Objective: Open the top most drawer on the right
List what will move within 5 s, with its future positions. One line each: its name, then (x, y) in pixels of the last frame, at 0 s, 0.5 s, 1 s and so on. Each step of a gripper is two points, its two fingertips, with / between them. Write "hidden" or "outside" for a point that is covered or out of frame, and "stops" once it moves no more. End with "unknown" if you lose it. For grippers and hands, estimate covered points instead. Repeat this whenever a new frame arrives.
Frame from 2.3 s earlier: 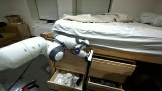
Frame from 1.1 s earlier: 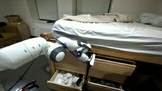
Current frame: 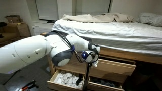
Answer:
gripper: (93, 60)/(91, 66) (91, 59)/(90, 65) (88, 57)/(87, 63) (88, 57)/(87, 63) (92, 55)/(91, 61) (93, 56)/(92, 62) (94, 56)/(93, 62) (92, 58)/(90, 64) stops

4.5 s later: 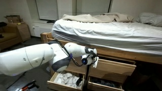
gripper: (93, 58)/(92, 63) (92, 58)/(91, 64) (93, 57)/(92, 62) (94, 58)/(92, 63) (95, 60)/(94, 66) (92, 60)/(91, 66) (93, 62)/(92, 68) (95, 60)/(94, 66) (97, 58)/(96, 64) (93, 59)/(93, 64) (93, 59)/(93, 64)

